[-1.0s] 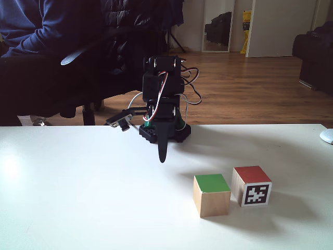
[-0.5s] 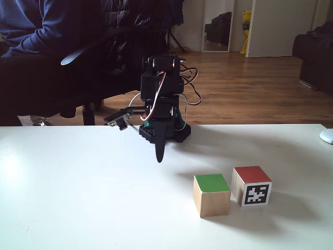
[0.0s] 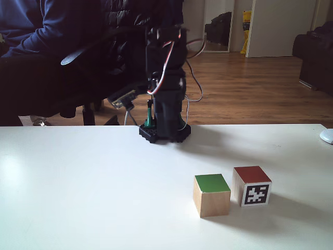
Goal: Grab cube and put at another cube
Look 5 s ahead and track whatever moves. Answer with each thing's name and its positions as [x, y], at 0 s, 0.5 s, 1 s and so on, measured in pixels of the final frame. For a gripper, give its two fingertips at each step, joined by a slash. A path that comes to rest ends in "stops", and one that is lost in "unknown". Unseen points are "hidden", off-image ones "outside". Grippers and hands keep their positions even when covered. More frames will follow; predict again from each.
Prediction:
green-topped wooden cube: [212, 195] [212, 195] [212, 195] [212, 195] [212, 196] [219, 177] [235, 150] [249, 153] [253, 160] [254, 163] [254, 163]
black robot gripper: [172, 141]/[171, 137] [201, 173]/[194, 159] [215, 187]/[202, 168] [218, 206]/[204, 183] [215, 213]/[207, 193] [222, 188]/[214, 173] [239, 158]/[226, 147] [255, 163]/[239, 152] [262, 171]/[242, 156] [243, 167]/[222, 151] [179, 146]/[176, 141]

